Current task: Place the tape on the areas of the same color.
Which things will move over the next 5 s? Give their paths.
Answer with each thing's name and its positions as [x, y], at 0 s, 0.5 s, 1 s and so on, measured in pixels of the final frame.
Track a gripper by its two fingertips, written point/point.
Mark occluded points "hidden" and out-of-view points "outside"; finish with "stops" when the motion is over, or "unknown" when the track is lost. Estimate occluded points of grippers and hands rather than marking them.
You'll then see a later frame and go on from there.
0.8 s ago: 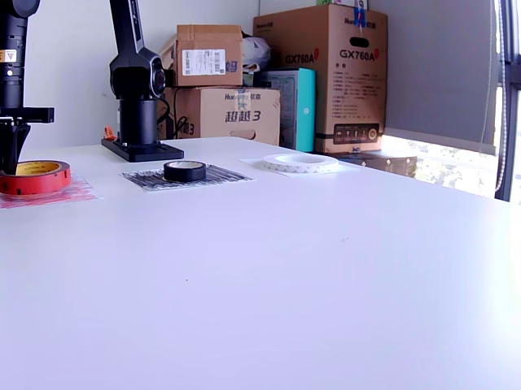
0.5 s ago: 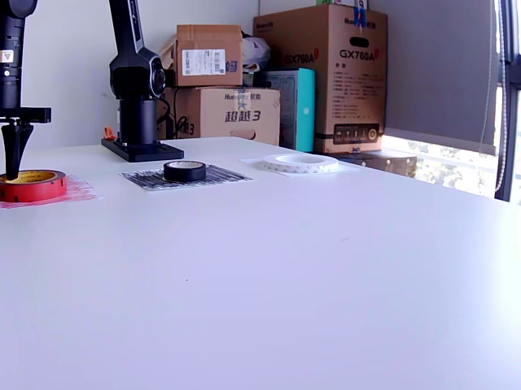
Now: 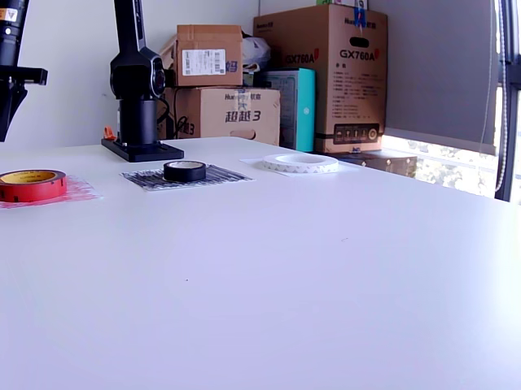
black robot gripper: [0, 142]/[2, 141] [66, 66]/[99, 68] [214, 37]/[238, 42] [256, 9]/[274, 16] outside outside outside [159, 10]/[177, 26] [164, 21]/[183, 39] [167, 32]/[186, 50] [167, 32]/[186, 50]

